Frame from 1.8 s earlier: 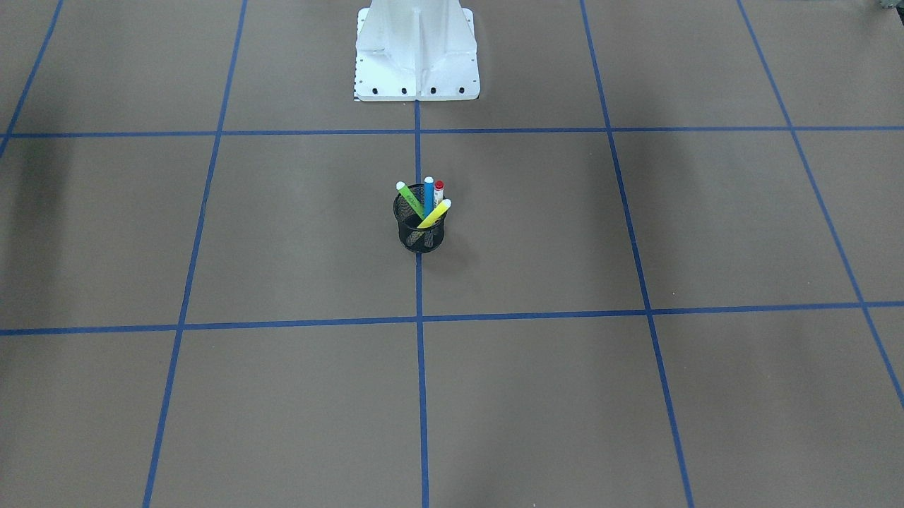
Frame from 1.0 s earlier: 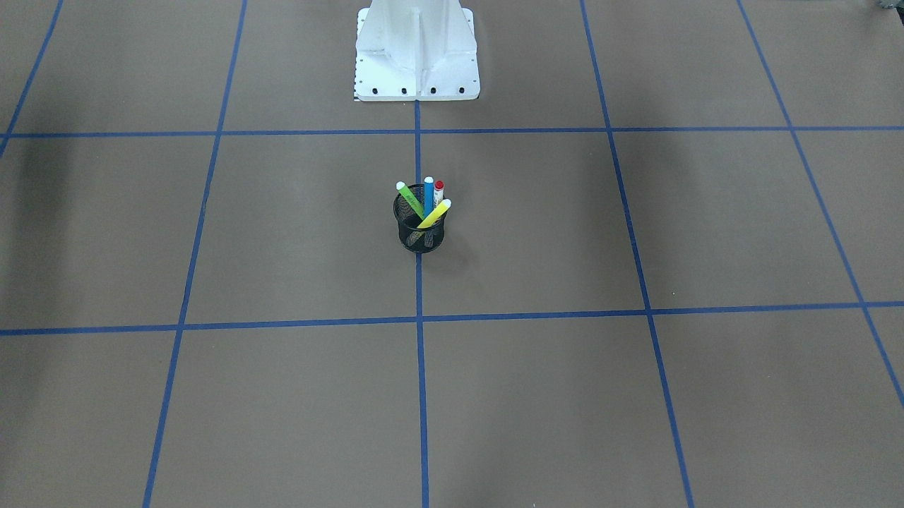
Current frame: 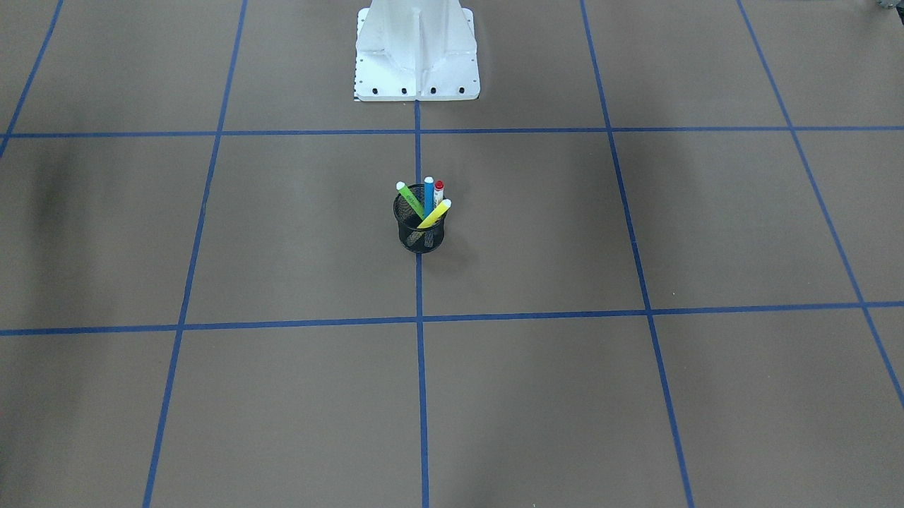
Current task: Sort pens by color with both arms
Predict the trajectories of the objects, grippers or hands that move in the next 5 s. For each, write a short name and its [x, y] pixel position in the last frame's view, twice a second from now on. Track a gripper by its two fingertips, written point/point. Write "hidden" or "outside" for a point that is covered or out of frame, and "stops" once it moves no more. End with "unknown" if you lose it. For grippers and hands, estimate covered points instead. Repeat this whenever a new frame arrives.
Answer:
robot's left gripper: outside outside/[869, 164] [780, 199]/[725, 187] [660, 188]/[601, 180] [554, 177]/[495, 173] [490, 183]/[435, 183] [464, 165]/[418, 165] [448, 160]/[416, 160] [433, 159]/[400, 157] [432, 175]/[399, 174] [434, 178]/[404, 177]
robot's right gripper: outside outside outside outside outside outside [3, 247]/outside [5, 248]/outside [11, 249]/outside [15, 249]/outside [19, 250]/outside

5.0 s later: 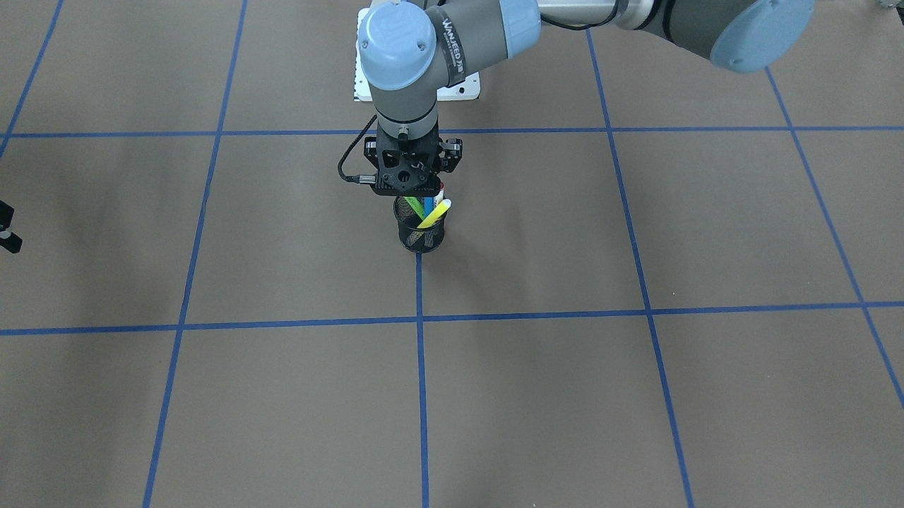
robot's left gripper: [434, 178]/[404, 176] [435, 176]/[405, 174] [436, 176]/[408, 175] [440, 177]/[414, 177] [439, 179]/[419, 178] [441, 181]/[420, 181] stops

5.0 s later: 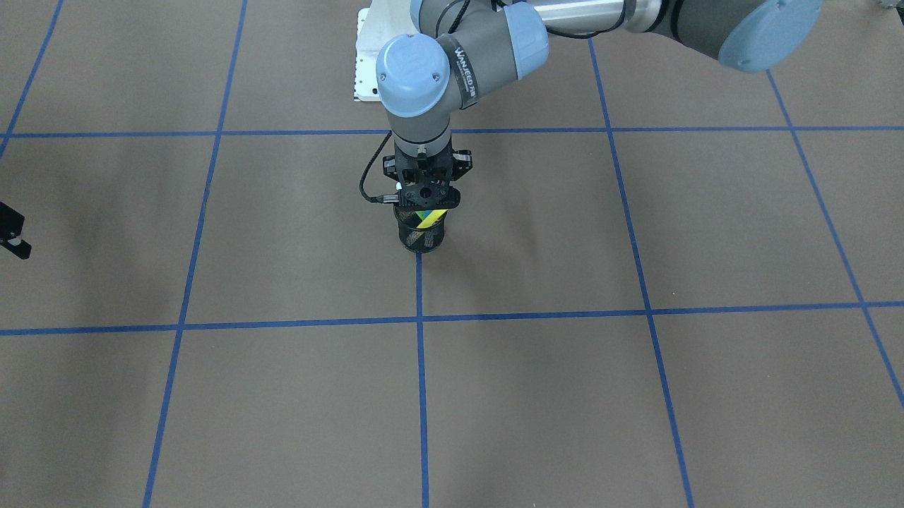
blue pen: [427, 212] [425, 208] [424, 203] [422, 199] [425, 188] [428, 177] [405, 251] [383, 325] [361, 399] [349, 398] [338, 394]
robot's left gripper: [440, 185]/[423, 186] [437, 184]/[423, 184] [434, 182]/[424, 182] [428, 173]/[418, 173] [426, 147]/[416, 146] [436, 143]/[425, 142] [411, 192]/[399, 192] [367, 299]/[355, 299] [362, 358]/[350, 359] [372, 361]/[361, 361] [373, 353]/[343, 353]

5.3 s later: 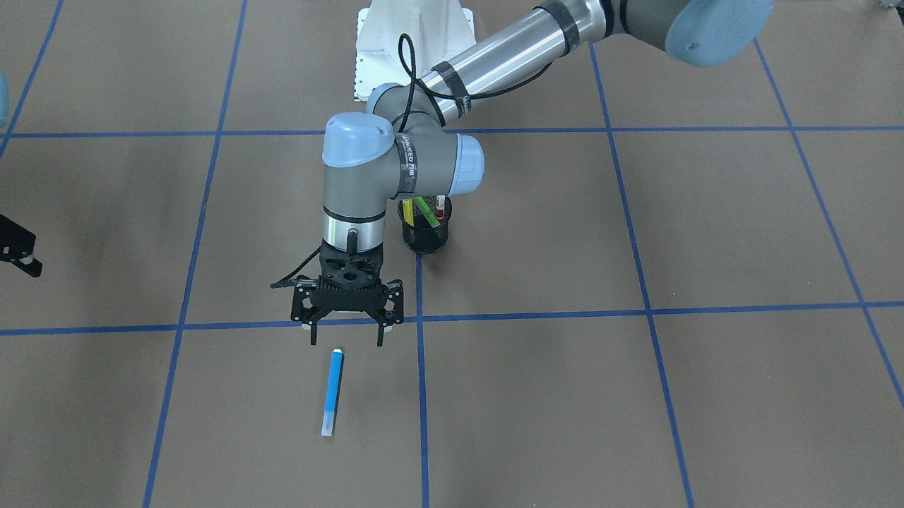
blue pen: [332, 392] [326, 392] [321, 392] stops
robot's left gripper: [376, 344]/[319, 342] [383, 320]/[321, 318] [467, 273]/[406, 269] [599, 243]/[536, 233] [694, 246]/[629, 227] [784, 250]/[718, 227] [827, 247]/[762, 223] stops
robot's right gripper: [38, 274]/outside [44, 280]/outside [57, 283]/outside [120, 282]/[51, 291] [237, 258]/[170, 261] [365, 234]/[298, 236] [444, 203]/[381, 203] [467, 194]/[412, 199] [457, 198]/[424, 203] [451, 194]/[429, 196] [450, 189]/[432, 191]

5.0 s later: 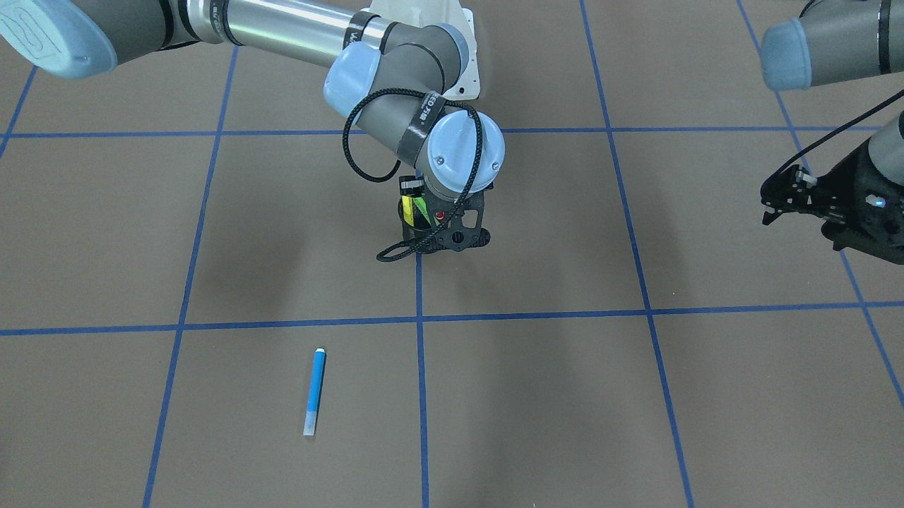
red and white marker: [439, 212] [439, 212] [436, 199] [432, 185] [406, 229] [377, 296] [368, 354] [359, 384] [350, 398] stops
robot's left gripper: [832, 245]/[767, 221] [833, 244]/[767, 220] [828, 242]/[764, 218] [821, 241]/[758, 216] [817, 240]/[754, 215] [810, 237]/[748, 212] [805, 234]/[744, 209] [804, 230]/[742, 205] stops
robot's right gripper: [451, 189]/[431, 191] [448, 188]/[438, 189] [448, 172]/[438, 173] [436, 151]/[425, 152] [408, 191]/[396, 192] [375, 276]/[362, 276] [373, 343]/[361, 342] [365, 377]/[354, 376] [362, 374]/[351, 373] stops

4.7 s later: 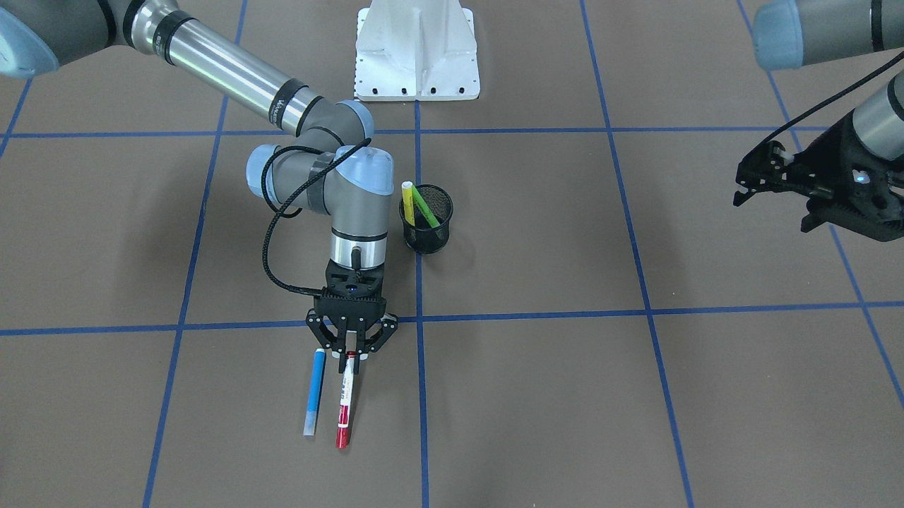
robot's left gripper: [800, 227]/[737, 203] [800, 228]/[737, 204] [798, 227]/[734, 207] [745, 218]/[683, 212] [648, 190]/[592, 200] [565, 165]/[516, 191] [522, 177]/[478, 205] [497, 177]/[453, 202] [474, 184]/[436, 209] [461, 177]/[425, 203] [452, 172]/[418, 197]
robot's right gripper: [357, 371]/[346, 371] [367, 368]/[344, 367] [380, 369]/[321, 369] [353, 380]/[290, 379] [295, 381]/[226, 383] [214, 380]/[138, 383] [168, 382]/[89, 387] [163, 384]/[83, 389] stops

